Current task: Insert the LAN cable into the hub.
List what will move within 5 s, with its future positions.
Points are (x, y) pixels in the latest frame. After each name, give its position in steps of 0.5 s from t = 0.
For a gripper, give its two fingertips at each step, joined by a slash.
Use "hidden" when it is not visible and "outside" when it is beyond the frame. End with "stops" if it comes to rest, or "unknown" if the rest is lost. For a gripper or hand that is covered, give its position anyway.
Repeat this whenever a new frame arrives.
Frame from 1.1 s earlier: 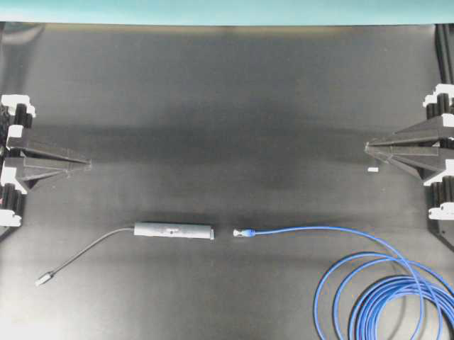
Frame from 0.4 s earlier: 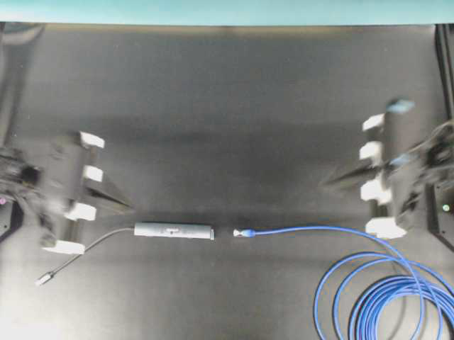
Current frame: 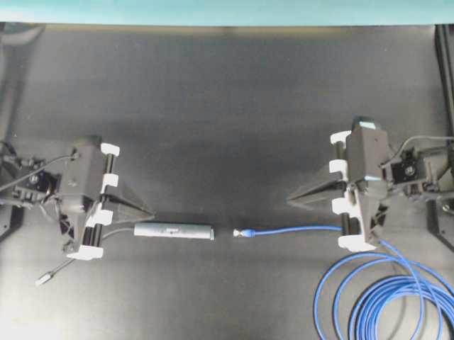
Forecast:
silver USB hub: (174, 230) (174, 230) (174, 230) (174, 230) (173, 227) (171, 220) (170, 222) (170, 223) (174, 223) (177, 223) (181, 224)
robot's left gripper: (161, 209)/(160, 215) (147, 192)/(141, 229) (149, 205)/(144, 239) (170, 216)/(167, 248) (176, 225)/(174, 240) (185, 207)/(184, 224) (184, 210)/(183, 227) (183, 212)/(182, 230) (187, 211)/(185, 229) (192, 212)/(190, 230) (196, 215)/(194, 233)
robot's right gripper: (288, 201)/(287, 195) (283, 205)/(283, 198) (281, 202)/(281, 195) (281, 202)/(281, 195) (284, 205)/(284, 198) (275, 224)/(276, 198) (247, 247)/(248, 207) (247, 246)/(247, 223) (243, 243)/(243, 232) (226, 239)/(227, 227) (227, 235)/(227, 223)

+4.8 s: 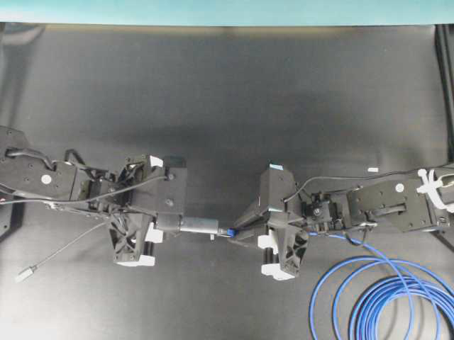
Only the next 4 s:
silver USB hub: (178, 223) (187, 225) (190, 223) (189, 222) (184, 222) (180, 224) stops
robot's left gripper: (193, 213)/(191, 231) (205, 216)/(202, 235) (209, 214)/(206, 232) (204, 212)/(201, 230) (196, 214)/(193, 232) (194, 211)/(191, 229) (191, 197)/(185, 241) (164, 192)/(158, 232) (163, 195)/(155, 237)
robot's right gripper: (226, 238)/(226, 226) (230, 235)/(230, 223) (225, 234)/(225, 222) (225, 232)/(225, 220) (236, 247)/(237, 207) (280, 256)/(282, 213) (302, 245)/(303, 202) (340, 221)/(337, 178) (378, 214)/(371, 169)

